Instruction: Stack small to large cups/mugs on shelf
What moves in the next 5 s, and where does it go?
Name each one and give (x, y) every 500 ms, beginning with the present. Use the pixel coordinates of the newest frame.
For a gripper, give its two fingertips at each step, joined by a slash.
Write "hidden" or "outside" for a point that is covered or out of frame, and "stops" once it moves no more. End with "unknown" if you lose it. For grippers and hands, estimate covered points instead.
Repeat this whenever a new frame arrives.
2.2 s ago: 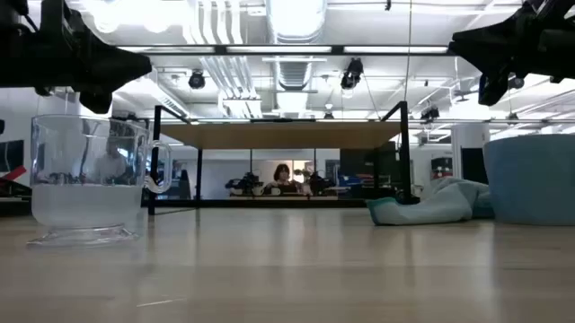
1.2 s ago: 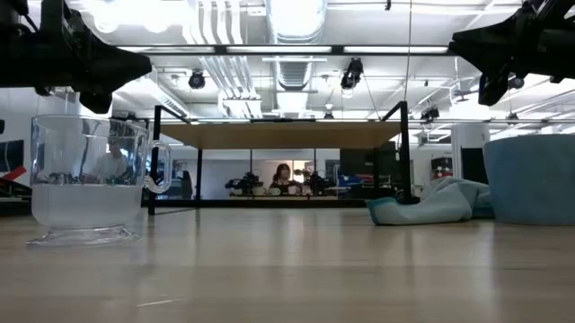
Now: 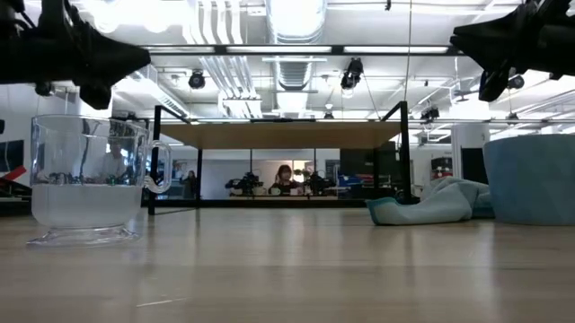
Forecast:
robot's left gripper: (150, 61)/(149, 57) (139, 10)/(136, 3) outside outside outside outside outside outside outside stops
robot's right gripper: (454, 32)/(451, 38) outside/(464, 7) outside outside outside outside outside outside outside outside outside

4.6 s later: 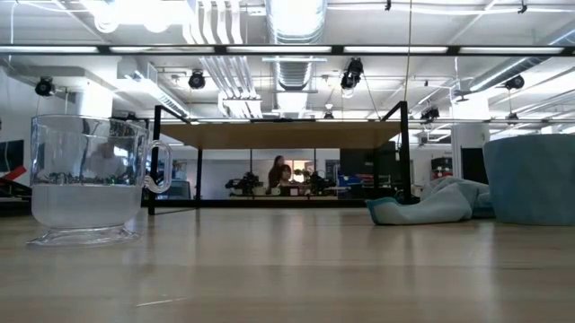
robot's left gripper: outside outside outside outside outside outside outside (156, 6)/outside (97, 72)/(91, 62) (102, 121)/(96, 114) (124, 116)/(119, 110)

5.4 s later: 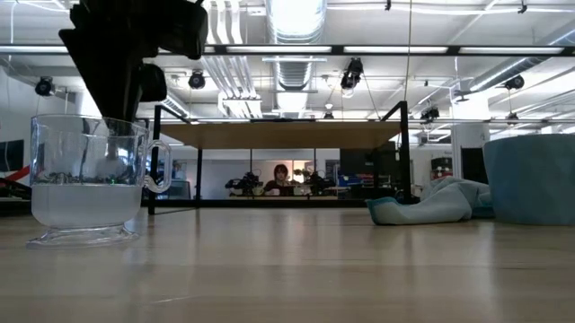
clear glass mug: (93, 179) (90, 179) (96, 164) (163, 98) (231, 66) (228, 86) (217, 97) (209, 104) stops
robot's left gripper: (119, 130)/(115, 125) (108, 147)/(103, 143) (109, 144)/(109, 144) (183, 79)/(183, 79) (226, 50)/(226, 50) (209, 73)/(209, 73) (201, 86)/(201, 86) (200, 92)/(200, 92) (204, 99)/(207, 98) (209, 89)/(212, 89) (224, 63)/(227, 61)
robot's right gripper: outside outside outside outside outside outside outside outside outside outside (531, 11)/(541, 30)

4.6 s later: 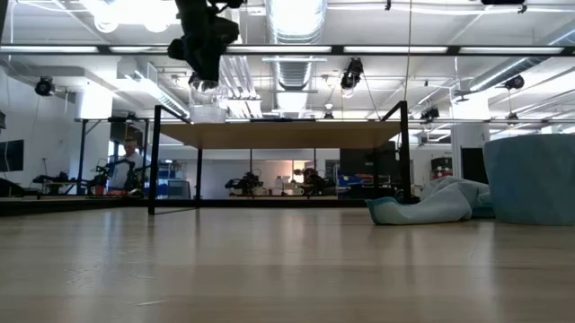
blue ceramic mug: (535, 179) (535, 179) (535, 179) (535, 179) (535, 179) (535, 179) (535, 179) (535, 179) (533, 179) (522, 178) (532, 172)
robot's left gripper: (211, 84)/(214, 83) (225, 63)/(228, 60) stops
robot's right gripper: outside (564, 9)/outside outside (573, 93)/(563, 103) (547, 128)/(544, 130) (540, 133)/(540, 135) (507, 137)/(525, 138) (483, 144)/(508, 143) (467, 159)/(493, 160) (479, 164)/(485, 164) (506, 151)/(507, 151)

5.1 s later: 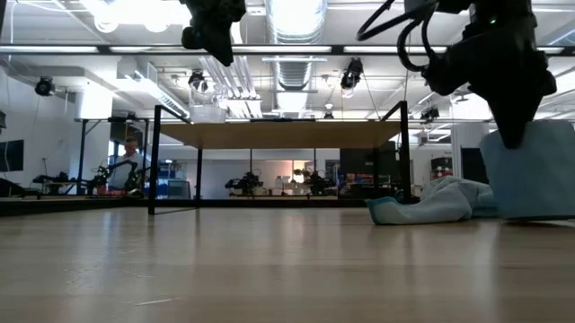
blue ceramic mug: (535, 170) (545, 151) (495, 39) (424, 42) (352, 45) (327, 59) (312, 76) (298, 93) (295, 97) stops
robot's left gripper: (227, 63)/(229, 61) (227, 63)/(229, 61) (227, 64)/(229, 61) (227, 64)/(229, 61) (228, 63)/(230, 61) (222, 63)/(223, 60) (218, 58)/(219, 56) stops
robot's right gripper: (514, 149)/(515, 150) (538, 126)/(538, 126) outside outside (347, 12)/(347, 13) (313, 35)/(313, 36) (295, 60)/(295, 60) (292, 79)/(292, 80) (291, 79)/(292, 80) (288, 78)/(288, 79) (286, 77)/(287, 78)

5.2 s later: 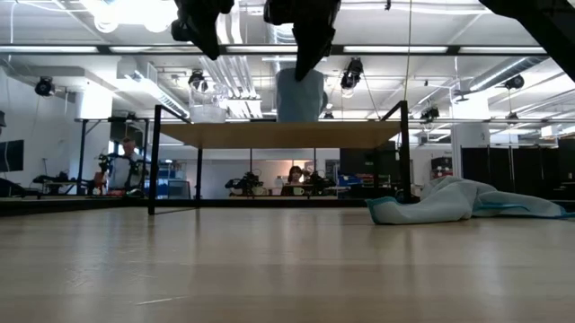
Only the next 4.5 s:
robot's right gripper: (299, 81)/(299, 82) (296, 77)/(296, 78) (296, 39)/(297, 41) (332, 40)/(332, 40) (338, 77)/(338, 77) (331, 93)/(331, 93) (322, 97)/(322, 97) (308, 94)/(308, 94) (322, 93)/(322, 93) (315, 103)/(315, 103)

